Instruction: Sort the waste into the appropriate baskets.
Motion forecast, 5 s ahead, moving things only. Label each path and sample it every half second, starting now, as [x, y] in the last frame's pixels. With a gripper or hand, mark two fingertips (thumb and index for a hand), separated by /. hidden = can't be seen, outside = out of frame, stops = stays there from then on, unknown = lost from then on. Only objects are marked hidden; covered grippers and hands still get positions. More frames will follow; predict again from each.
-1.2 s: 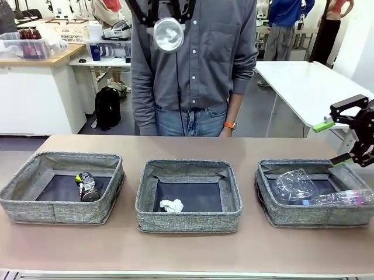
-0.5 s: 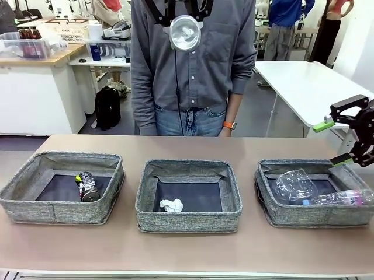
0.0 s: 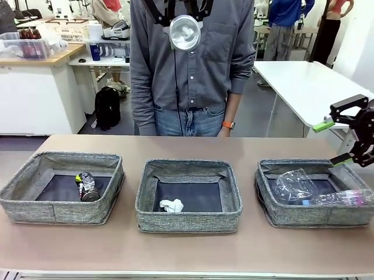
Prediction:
crushed red soda can: [185, 33] [185, 33] [185, 33] [185, 33] [183, 34] [151, 48] [104, 95] [77, 140] [66, 162] [69, 155] [66, 172]
hand on the left: outside outside outside [118, 121]/[88, 125] [115, 130]/[87, 136] [115, 132]/[86, 138] [114, 133]/[86, 140] stops
robot's left gripper: [195, 47]/[179, 50] [195, 47]/[179, 50] [195, 47]/[179, 50] [195, 47]/[179, 50] [195, 47]/[179, 50] [170, 55]/[155, 55] [114, 96]/[101, 97] [86, 149]/[72, 152] [78, 168]/[63, 171] [78, 151]/[65, 155] [80, 151]/[58, 157]

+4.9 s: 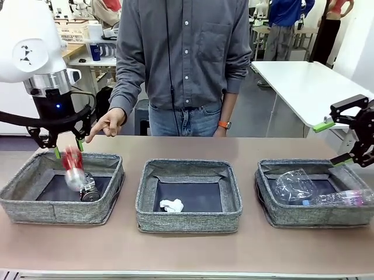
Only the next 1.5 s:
crushed red soda can: [74, 168] [37, 190] [46, 191] [47, 191]
hand on the left: [113, 135]/[87, 141] [112, 134]/[87, 141] [132, 125]/[126, 131] [147, 132]/[143, 139]
robot's left gripper: [84, 147]/[52, 156] [85, 147]/[50, 156] [116, 132]/[84, 147] [126, 93]/[113, 120]

